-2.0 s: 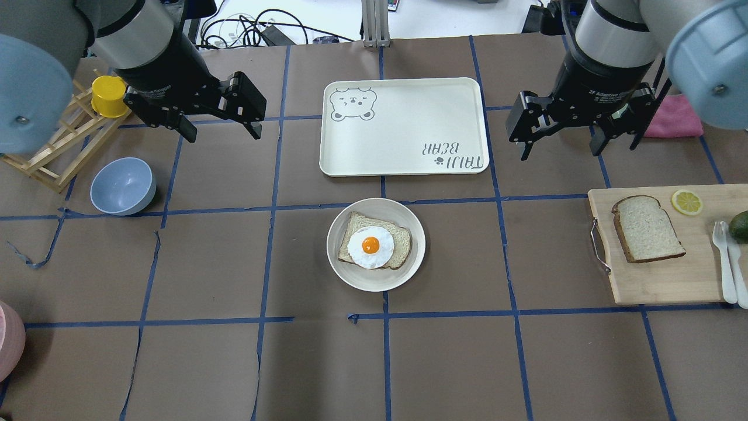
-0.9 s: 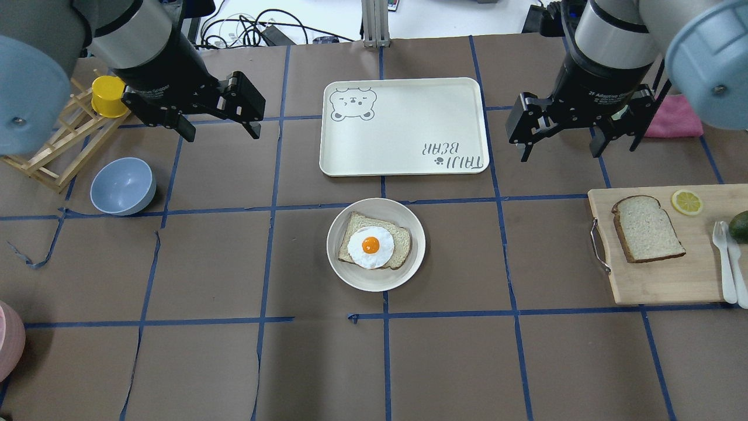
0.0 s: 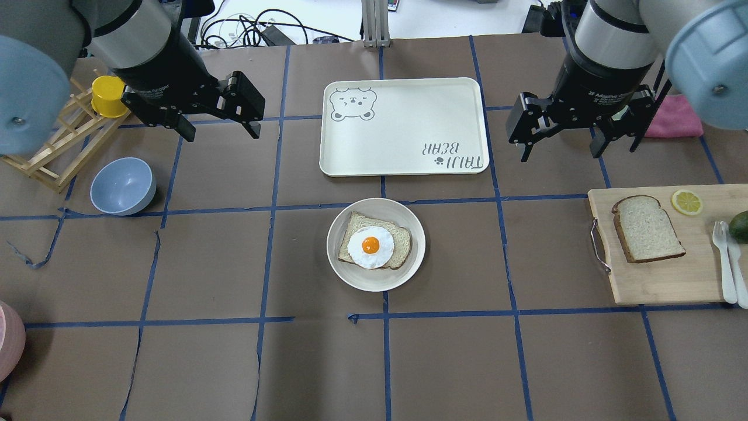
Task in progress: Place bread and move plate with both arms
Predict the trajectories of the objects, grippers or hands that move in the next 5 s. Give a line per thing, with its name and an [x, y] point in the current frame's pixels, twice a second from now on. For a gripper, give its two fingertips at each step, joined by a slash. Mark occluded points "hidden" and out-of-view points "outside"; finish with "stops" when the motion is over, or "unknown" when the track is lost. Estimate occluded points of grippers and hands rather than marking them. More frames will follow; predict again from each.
robot's right gripper: [525, 156]/[590, 153] [525, 156]/[590, 153] [535, 151]/[601, 148] [588, 146]/[654, 149] [615, 172]/[672, 182] [605, 189]/[645, 198] [612, 198]/[634, 202] [610, 202]/[632, 207] [609, 205]/[629, 209] [618, 209]/[620, 209] [622, 210]/[624, 210]

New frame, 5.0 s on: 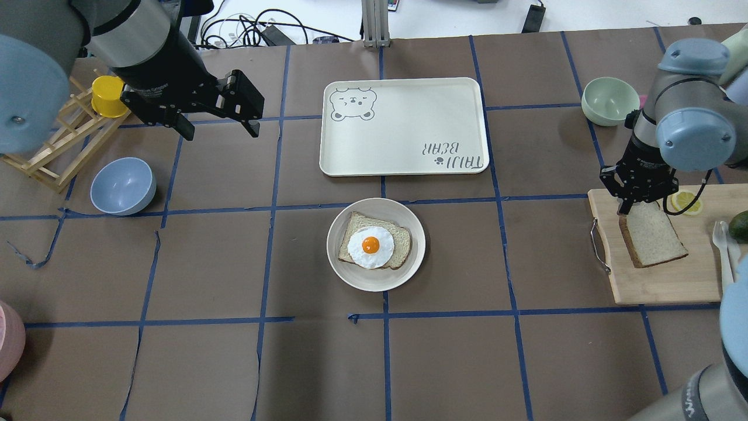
plain bread slice: [651, 234] [639, 214] [556, 199] [445, 211] [382, 232] [371, 244] [374, 247] [380, 242] [384, 241] stops
robot's left gripper: [195, 136]/[255, 132] [193, 134]/[252, 130] [193, 135]/[252, 131] [193, 135]/[252, 130] [193, 135]/[252, 131] [192, 136]/[251, 132] [192, 136]/[251, 132] [193, 139]/[252, 135] [193, 142]/[252, 137] [203, 151]/[259, 146] [240, 193]/[289, 184]
robot's right gripper: [623, 210]/[624, 210] [630, 188]/[632, 188] [550, 161]/[551, 161] [441, 174]/[442, 174] [375, 198]/[376, 199] [369, 210]/[370, 211] [372, 217]/[372, 218] [377, 205]/[378, 206] [369, 182]/[393, 204] [389, 157]/[435, 173] [462, 136]/[517, 140]

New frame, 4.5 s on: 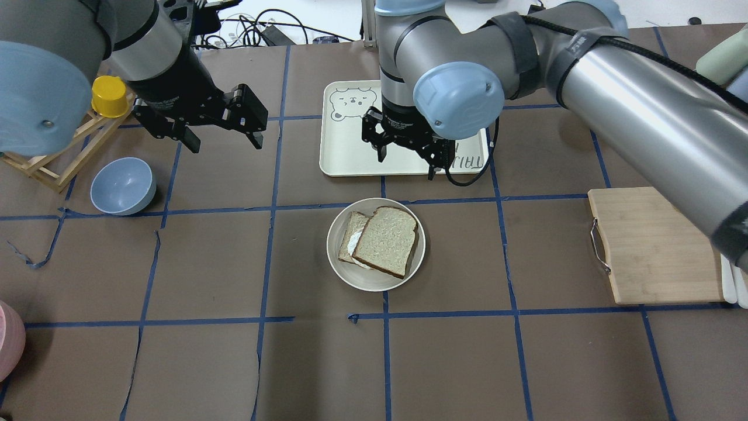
plain bread slice: [387, 241] [387, 241] [387, 241] [387, 241] [385, 241] [380, 239] [381, 233] [389, 216] [395, 195] [398, 160] [402, 134]
round white plate: [375, 244] [375, 244] [375, 244] [375, 244] [374, 244] [370, 243] [371, 235] [376, 218] [382, 198] [386, 163] [391, 136]
bread slice with fried egg: [374, 242] [374, 242] [374, 242] [374, 242] [373, 242] [368, 240] [368, 234] [375, 216] [380, 196] [384, 162] [388, 136]
robot's left gripper: [201, 148]/[258, 143] [236, 189]/[286, 181] [275, 226]/[320, 218] [292, 246]/[334, 239] [304, 249]/[338, 245] [321, 248]/[326, 247] [322, 239]/[326, 239] [329, 219]/[331, 219] [334, 204]/[336, 204] [338, 168]/[340, 168] [348, 134]/[349, 133]
robot's right gripper: [387, 160]/[431, 177] [456, 137]/[511, 142] [508, 123]/[566, 123] [526, 113]/[588, 113] [527, 115]/[590, 115] stops

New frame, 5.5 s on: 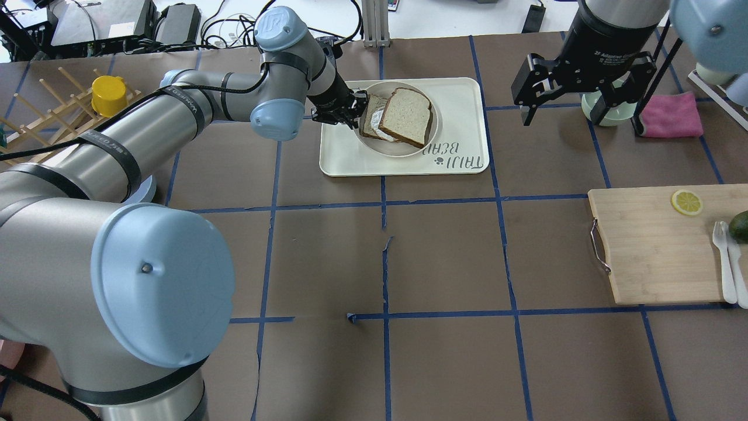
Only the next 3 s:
robot's left gripper: [353, 123]/[354, 122] [350, 127]/[351, 126] [342, 128]/[354, 124] [319, 121]/[356, 107] [297, 129]/[344, 113] [265, 163]/[318, 150] [231, 145]/[287, 139]

